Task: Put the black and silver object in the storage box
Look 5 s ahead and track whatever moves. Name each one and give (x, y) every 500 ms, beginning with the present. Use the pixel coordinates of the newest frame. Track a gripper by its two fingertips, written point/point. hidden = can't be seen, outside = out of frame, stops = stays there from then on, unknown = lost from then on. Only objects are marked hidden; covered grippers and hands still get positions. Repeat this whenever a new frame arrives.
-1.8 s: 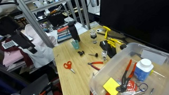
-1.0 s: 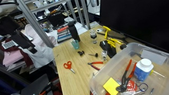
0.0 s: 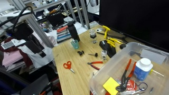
black two-finger gripper: (44, 56)/(43, 49) (43, 55)/(42, 48) (53, 55)/(52, 46) (65, 61)/(65, 50) (65, 61)/(66, 50) (74, 56)/(73, 46) (80, 53)/(78, 44) (83, 53)/(81, 44) (85, 55)/(84, 45) (87, 56)/(87, 48) (88, 57)/(88, 49)

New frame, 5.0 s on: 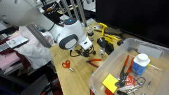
black knob with silver bolt: (92, 53) (92, 53) (91, 52) (89, 49) (84, 46) (91, 43) (96, 43) (96, 47) (96, 48) (103, 48) (113, 51)
black two-finger gripper: (88, 57)/(88, 49) (89, 55)/(89, 51) (89, 53)/(89, 51) (86, 50)/(86, 48) (82, 47)/(82, 46) (90, 44)/(91, 42) (95, 45)/(96, 43) (95, 49)/(96, 47) (95, 50)/(95, 48) (102, 49)/(102, 47) (112, 52)/(112, 50)

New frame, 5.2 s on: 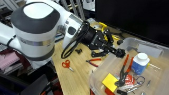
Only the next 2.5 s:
black knob with silver bolt: (118, 52) (118, 70) (118, 80) (124, 87) (125, 88) (125, 88)
black two-finger gripper: (116, 53)/(117, 51) (117, 70)/(118, 69) (117, 78)/(118, 77) (111, 83)/(122, 74) (105, 71)/(117, 58) (99, 56)/(108, 39)

